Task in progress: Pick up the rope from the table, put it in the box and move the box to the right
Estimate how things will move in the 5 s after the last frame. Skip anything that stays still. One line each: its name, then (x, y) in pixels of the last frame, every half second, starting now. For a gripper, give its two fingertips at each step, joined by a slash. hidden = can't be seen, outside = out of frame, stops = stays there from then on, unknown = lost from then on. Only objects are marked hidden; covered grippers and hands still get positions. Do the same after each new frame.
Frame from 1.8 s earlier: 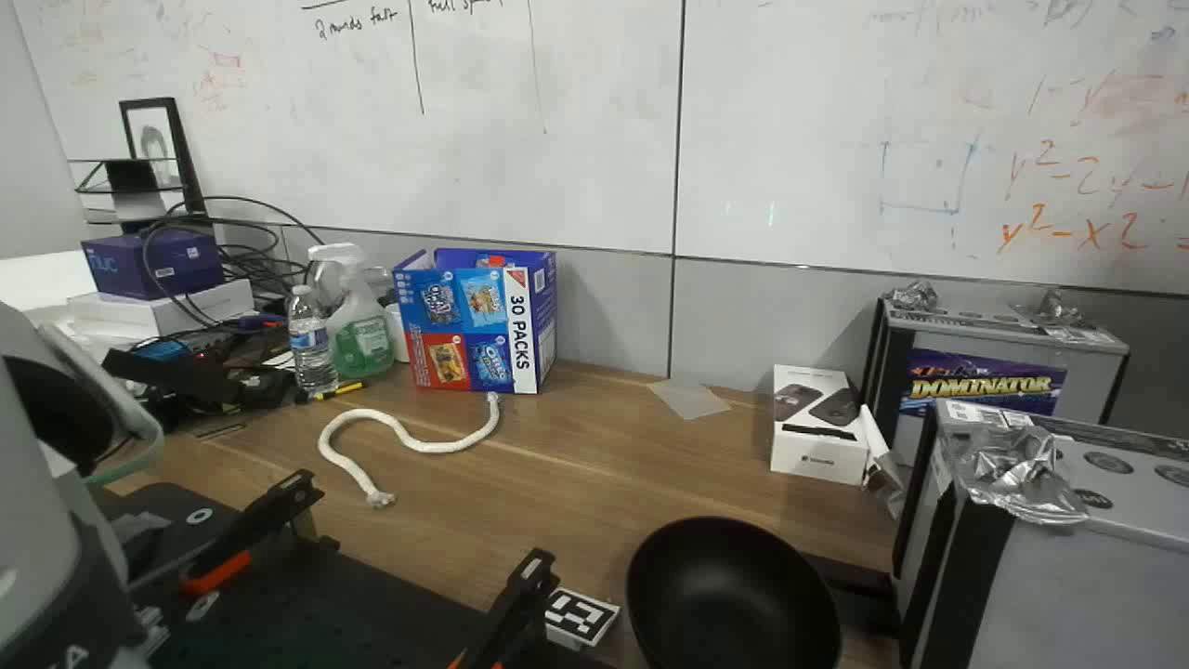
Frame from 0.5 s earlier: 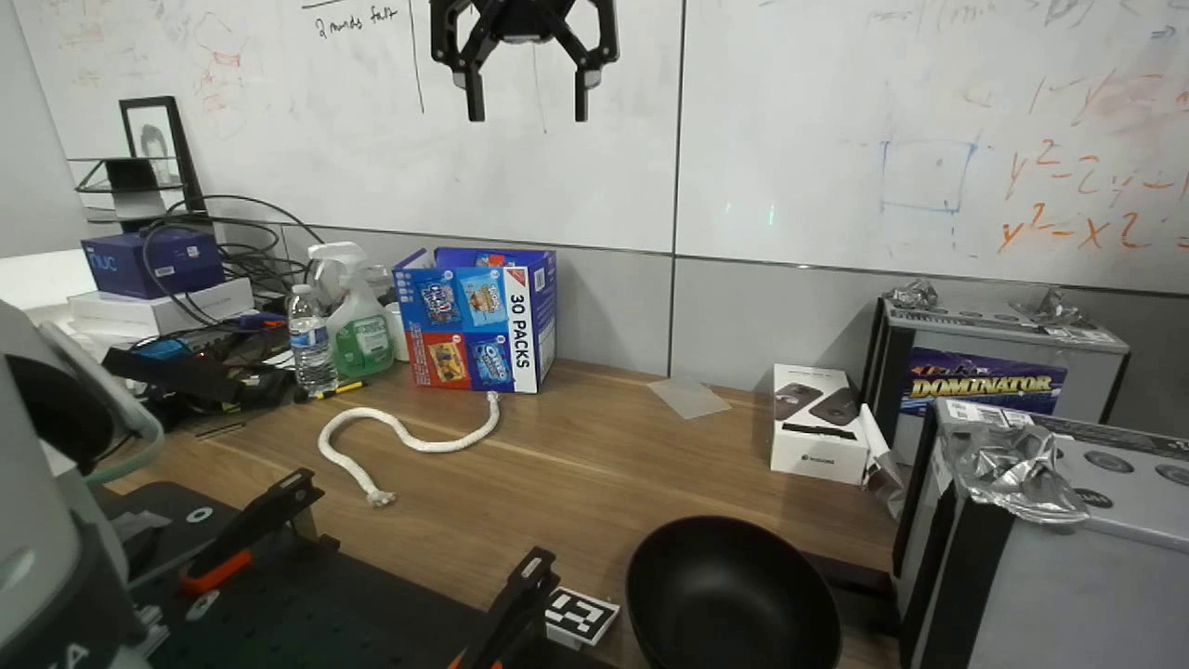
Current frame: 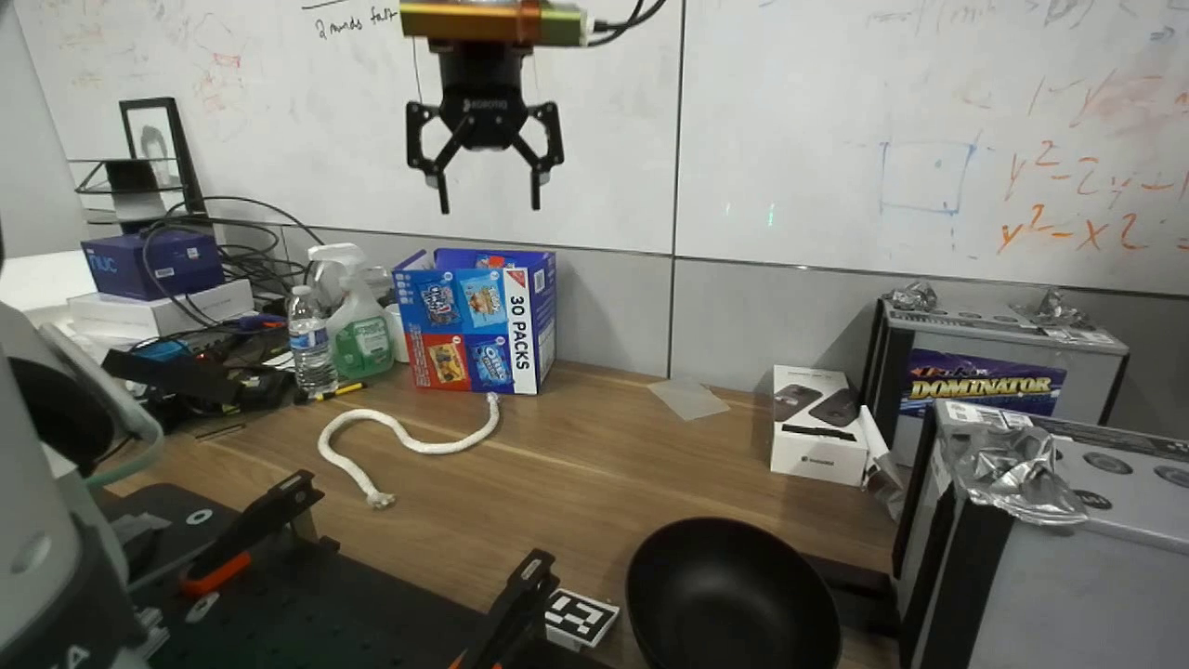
white rope: (401, 439) (401, 439) (401, 439) (401, 439) (401, 439) (401, 439) (401, 439) (401, 439) (407, 436) (439, 372) (473, 268)
gripper: (535, 204)/(454, 209) (464, 291)/(393, 302) (395, 345)/(332, 366) (397, 380)/(342, 403) (419, 404)/(366, 427) (424, 417)/(372, 440) (428, 422)/(376, 444) (422, 426)/(391, 439) (419, 432)/(411, 435) (453, 338)/(445, 340) (491, 209)/(483, 211)

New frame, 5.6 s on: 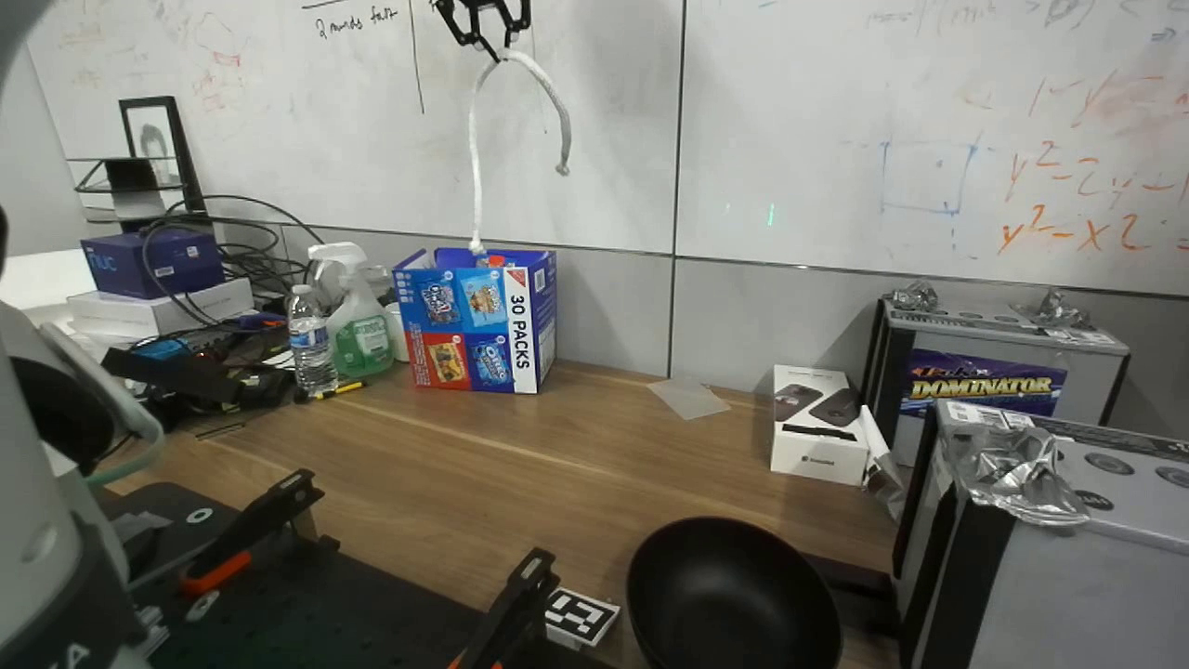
white rope: (509, 130) (500, 156) (485, 214) (473, 239) (463, 260) hidden hidden hidden hidden hidden hidden
gripper: (510, 65)/(501, 68) (502, 92)/(493, 94) (488, 154)/(480, 155) (476, 182)/(468, 182) (464, 206)/(457, 205) (473, 222)/(452, 219) (520, 211)/(473, 207) (560, 225)/(513, 227) (569, 244)/(523, 251) (587, 270)/(542, 277) (603, 288)/(558, 294)

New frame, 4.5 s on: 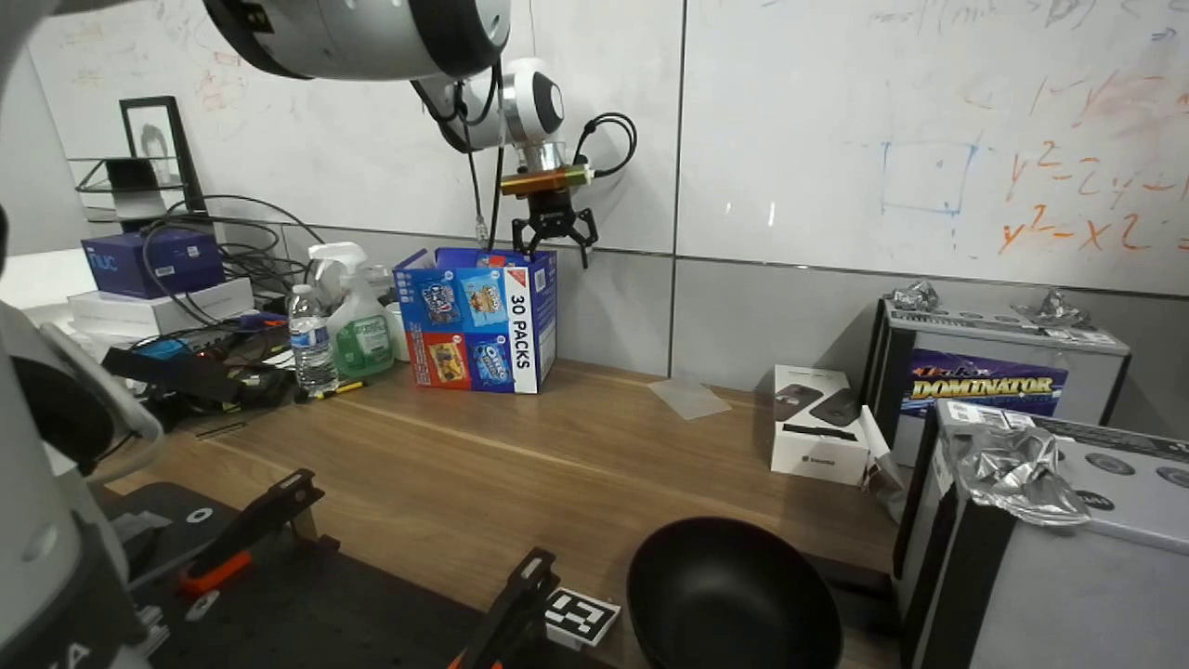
blue snack box: (478, 322) (489, 323) (514, 326) (576, 341) (640, 369) (692, 414) (736, 453) (762, 465) stops
black pan: (741, 602) (741, 602) (741, 602) (741, 602) (741, 602) (738, 606) (725, 618) (716, 627) stops
gripper: (586, 268)/(540, 275) (603, 287)/(557, 293) (605, 297)/(582, 300) (660, 313)/(657, 314) (733, 333)/(727, 334) (807, 369)/(799, 369) (904, 405)/(892, 403) (902, 408)/(890, 406) (901, 371)/(856, 367) (869, 165)/(756, 177) (667, 59)/(564, 80)

